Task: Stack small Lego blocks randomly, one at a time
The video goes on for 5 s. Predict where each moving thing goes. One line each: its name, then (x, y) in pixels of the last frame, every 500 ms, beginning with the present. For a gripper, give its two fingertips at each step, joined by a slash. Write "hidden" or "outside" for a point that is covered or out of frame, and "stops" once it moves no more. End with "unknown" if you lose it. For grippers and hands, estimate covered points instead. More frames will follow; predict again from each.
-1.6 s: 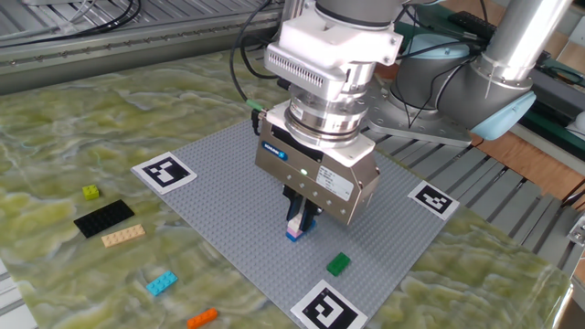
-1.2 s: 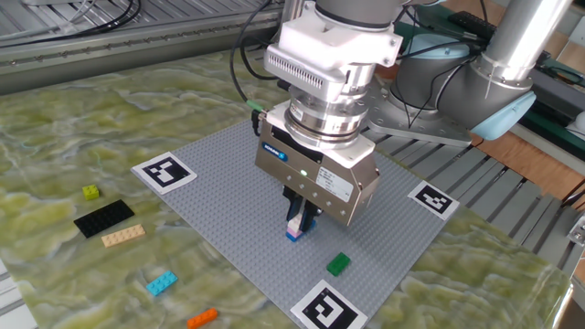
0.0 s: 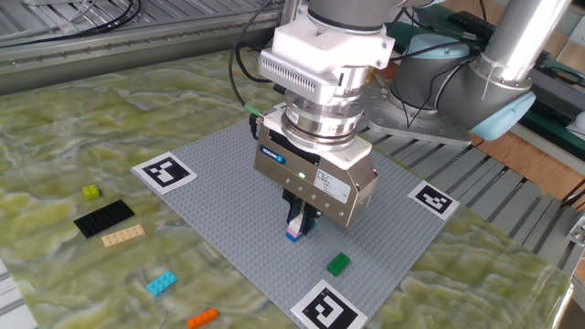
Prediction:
gripper: (299, 230)/(295, 228) (309, 232)/(294, 223) (322, 236)/(281, 215) (331, 234)/(289, 210) (337, 235)/(296, 211) (342, 238)/(301, 214) (344, 240)/(302, 215) (344, 243)/(302, 218) (343, 245)/(301, 220) (341, 247)/(300, 221) (339, 242)/(297, 217)

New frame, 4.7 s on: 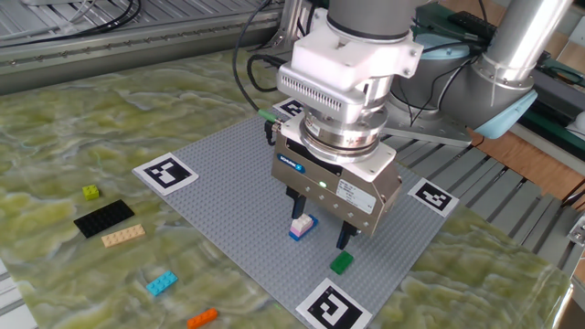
gripper: (340, 246)/(299, 221) (340, 241)/(299, 216) (343, 242)/(302, 216) (344, 247)/(303, 220) (345, 250)/(304, 223) (341, 250)/(314, 231) (345, 249)/(317, 230) (347, 240)/(318, 221) (300, 217)/(295, 214) (267, 206)/(262, 203) (235, 207)/(231, 204)

